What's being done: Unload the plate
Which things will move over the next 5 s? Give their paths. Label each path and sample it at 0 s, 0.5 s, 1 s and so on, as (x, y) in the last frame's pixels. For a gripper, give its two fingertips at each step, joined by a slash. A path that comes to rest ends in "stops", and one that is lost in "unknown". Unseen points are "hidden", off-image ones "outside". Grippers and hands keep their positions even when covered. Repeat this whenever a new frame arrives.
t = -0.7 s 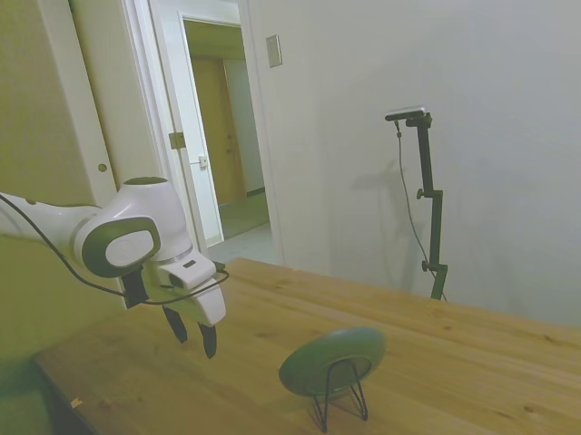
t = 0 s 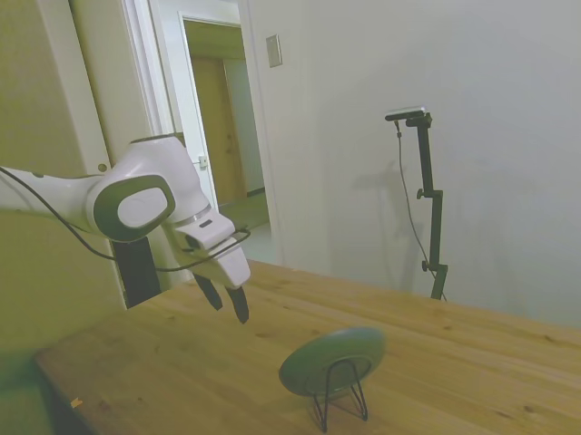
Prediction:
gripper: (245, 318)/(221, 305) (269, 296)/(248, 282) (311, 317)/(289, 299) (332, 317)/(307, 300) (334, 315)/(308, 303) (338, 318)/(311, 312) (347, 332)/(317, 329) (349, 337)/(320, 335) (349, 340)/(326, 338) (345, 340)/(333, 339) (340, 338)/(339, 338)

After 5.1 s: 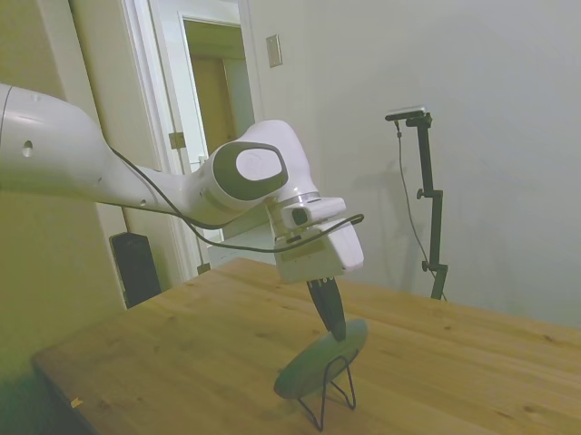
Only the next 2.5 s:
green plate: (321, 359) (323, 326) (325, 294) (317, 289) (311, 316) (310, 324)
gripper: (340, 337)/(340, 337) (346, 310)/(346, 310) (348, 275)/(348, 275) (329, 283)/(329, 283) (332, 320)/(332, 320) (334, 333)/(334, 333)

